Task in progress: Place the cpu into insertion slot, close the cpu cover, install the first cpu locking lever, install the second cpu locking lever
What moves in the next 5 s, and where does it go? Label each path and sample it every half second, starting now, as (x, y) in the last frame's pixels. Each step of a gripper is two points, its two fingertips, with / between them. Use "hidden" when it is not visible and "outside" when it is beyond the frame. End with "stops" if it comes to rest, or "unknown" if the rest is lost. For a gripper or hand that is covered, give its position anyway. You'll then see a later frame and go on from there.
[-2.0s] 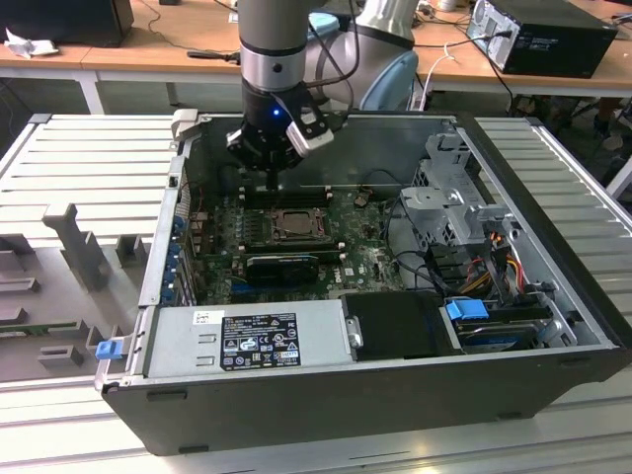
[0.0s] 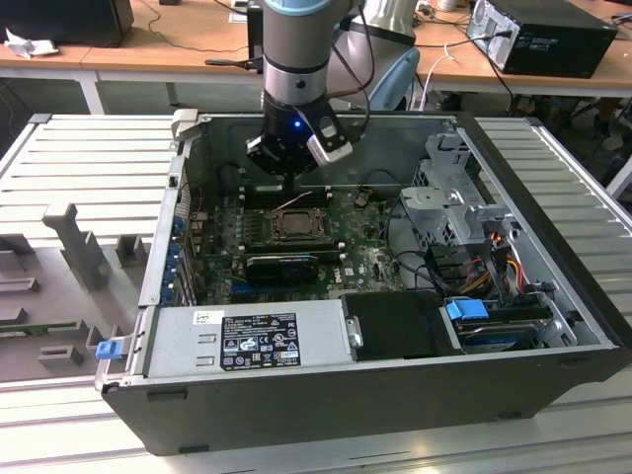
gripper: (288, 190)/(288, 190) (289, 191)/(289, 191) (290, 191)/(289, 191) (290, 191)/(290, 191) (291, 191)/(290, 191) (295, 195)/(294, 195) (297, 197)/(297, 197) (300, 198)/(299, 198) stops

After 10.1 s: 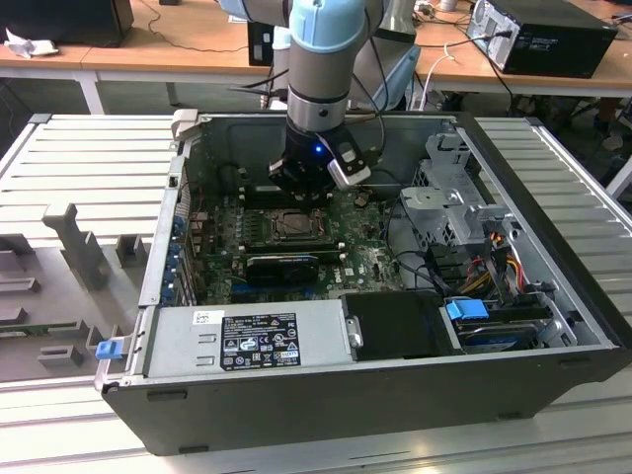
gripper: (306, 210)/(305, 210) (306, 209)/(305, 209) (306, 201)/(306, 201) (306, 203)/(306, 203) (307, 204)/(306, 204) (307, 206)/(307, 206) (308, 208)/(307, 208) (308, 202)/(308, 202) (309, 196)/(308, 196) (310, 202)/(309, 202) (311, 214)/(311, 214)

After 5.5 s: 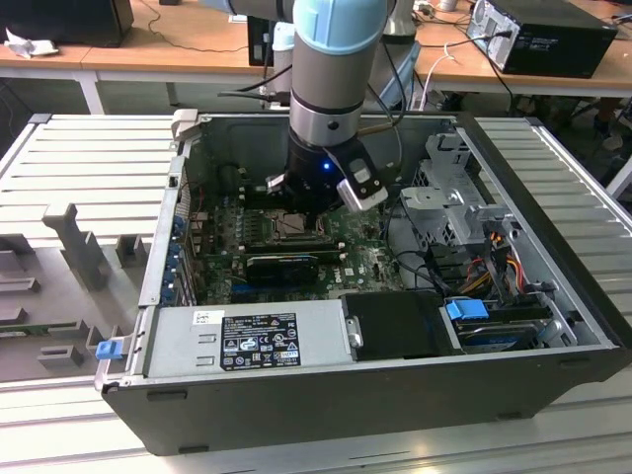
gripper: (309, 228)/(309, 228) (295, 231)/(295, 231) (292, 237)/(291, 237) (288, 239)/(288, 239) (282, 238)/(281, 238) (278, 239)/(278, 239) (276, 237)/(276, 237) (275, 240)/(275, 240) stops

